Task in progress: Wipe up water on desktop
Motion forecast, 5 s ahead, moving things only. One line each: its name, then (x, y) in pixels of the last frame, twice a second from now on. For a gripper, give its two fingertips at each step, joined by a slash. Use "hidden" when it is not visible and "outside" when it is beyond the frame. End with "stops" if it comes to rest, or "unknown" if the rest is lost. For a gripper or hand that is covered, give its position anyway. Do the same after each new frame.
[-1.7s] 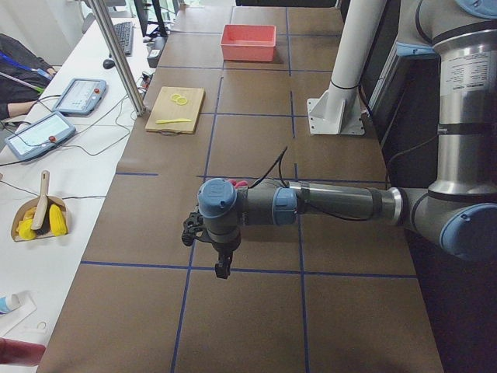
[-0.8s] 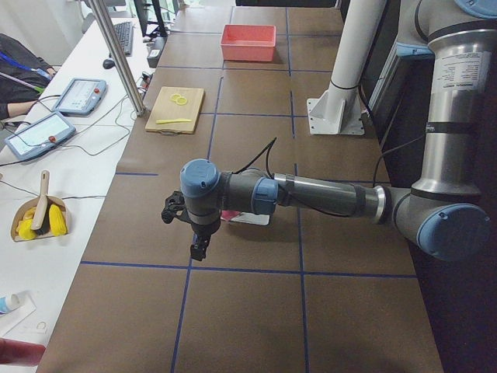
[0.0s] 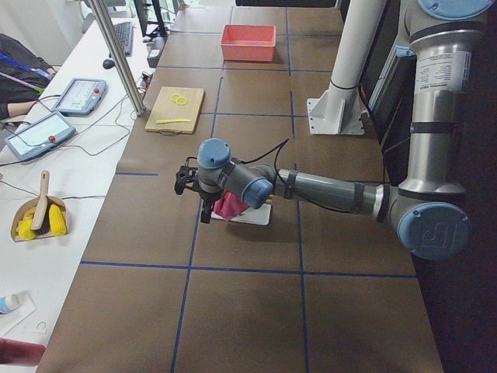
pink cloth: (232, 197) (232, 197) (232, 197) (232, 198) (232, 198) (231, 199) (231, 173) (231, 147) (233, 123) (237, 104) (241, 85)
robot's left gripper: (207, 221)/(213, 198) (220, 206)/(225, 185) (227, 203)/(231, 184) (229, 199)/(231, 191) (230, 195)/(231, 193) (232, 190)/(232, 189) (235, 171)/(235, 170) (230, 136)/(230, 136) (233, 108)/(233, 108) (235, 88)/(234, 87) (239, 72)/(239, 72)
robot's right gripper: (259, 3)/outside (259, 3)/outside (259, 3)/outside (259, 3)/outside (259, 3)/outside (259, 3)/outside (258, 1)/outside (254, 3)/outside (246, 14)/(237, 10) (245, 24)/(232, 21) (251, 45)/(235, 43)

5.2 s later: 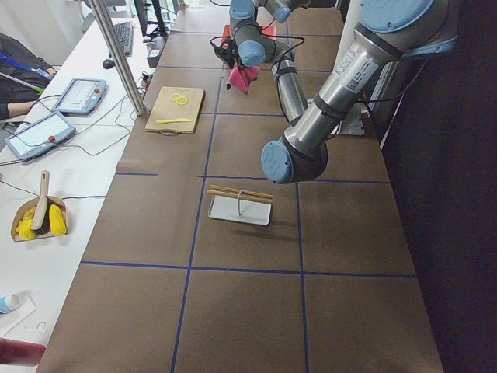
pink cloth: (242, 78) (245, 72) (247, 67) (247, 66) (246, 66) (248, 71) (250, 78) (249, 75) (248, 68) (249, 61) (257, 73)
robot's left gripper: (242, 67)/(242, 67) (248, 57)/(248, 57) (249, 55)/(249, 54) (251, 54)/(250, 54) (251, 54)/(250, 54) (251, 54)/(250, 53) (254, 61)/(247, 51) (252, 83)/(244, 66) (247, 107)/(246, 89) (233, 151)/(241, 133) (224, 220)/(233, 198)
robot's right gripper: (253, 51)/(237, 49) (258, 56)/(242, 54) (261, 59)/(244, 57) (263, 63)/(246, 61) (256, 65)/(252, 65) (255, 65)/(254, 65) (254, 65)/(253, 65) (251, 63)/(250, 63) (249, 57)/(249, 57) (249, 56)/(249, 55) (253, 59)/(253, 59)

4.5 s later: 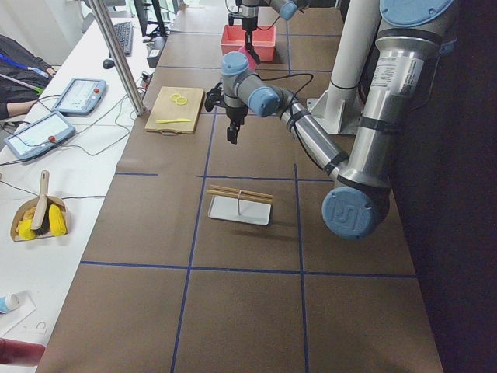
pink cloth: (248, 61) (256, 72) (264, 84) (259, 77) (255, 71) (253, 76) (255, 91) (256, 101) (257, 95) (254, 79) (250, 63)
robot's left gripper: (233, 149)/(241, 132) (224, 217)/(233, 195) (231, 267)/(237, 240) (230, 269)/(236, 242) stops
robot's right gripper: (249, 55)/(249, 55) (252, 59)/(253, 59) (267, 74)/(267, 73) (272, 78)/(272, 78) (261, 64)/(261, 63) (258, 59)/(258, 58) (263, 81)/(264, 80) (263, 99)/(263, 99) (265, 86)/(265, 86) (263, 63)/(263, 63) (259, 56)/(259, 55)

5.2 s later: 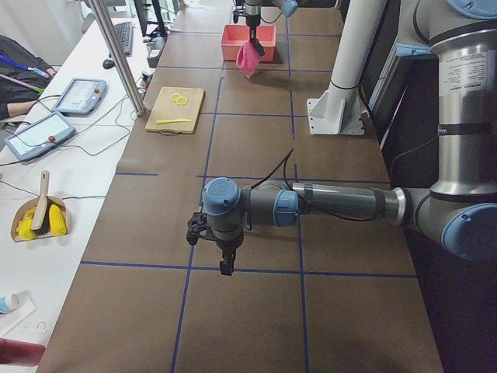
pink cloth: (249, 58) (249, 40) (249, 23) (248, 17) (247, 24) (248, 38) (248, 47) stops
robot's right gripper: (255, 49)/(255, 49) (245, 20)/(245, 20) (251, 7)/(251, 7) (252, 5)/(252, 4) (251, 8)/(252, 5) (252, 9)/(253, 1) (259, 11)/(258, 4) (261, 9)/(261, 3) stops

